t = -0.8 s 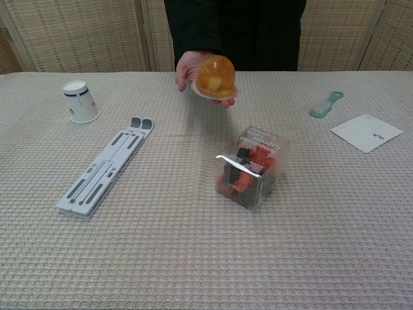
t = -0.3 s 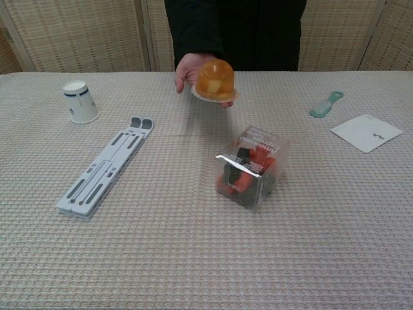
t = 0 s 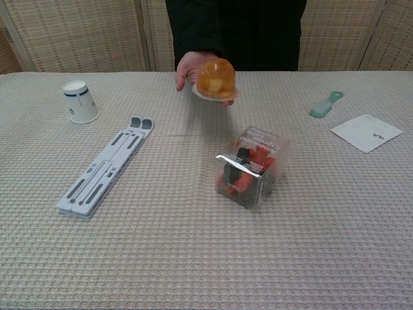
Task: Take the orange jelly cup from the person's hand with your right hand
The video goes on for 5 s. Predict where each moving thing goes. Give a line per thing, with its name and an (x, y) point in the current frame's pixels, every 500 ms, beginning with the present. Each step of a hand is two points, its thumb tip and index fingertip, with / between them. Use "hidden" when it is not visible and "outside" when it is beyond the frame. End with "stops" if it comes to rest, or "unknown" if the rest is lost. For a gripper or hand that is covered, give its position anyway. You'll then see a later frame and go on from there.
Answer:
orange jelly cup: (216, 81) (216, 80) (217, 79) (217, 78) (214, 77) (226, 65) (285, 70) (294, 109) (289, 128) (281, 136) (281, 136)
human hand on the left: (179, 90)/(216, 102) (175, 89)/(215, 101) (171, 88)/(215, 100) (168, 87)/(216, 100) (164, 87)/(214, 99) (165, 85)/(216, 98) (164, 85)/(213, 98) (162, 84)/(210, 98) (161, 83)/(209, 97) stops
right robot hand: outside (313, 88)/(275, 25) (261, 87)/(226, 29) (217, 91)/(190, 49) (204, 90)/(194, 73) (211, 68)/(206, 54) (270, 74)/(265, 61) (279, 112)/(275, 100) (277, 131)/(261, 109) (296, 118)/(271, 74) (412, 100)/(401, 58)

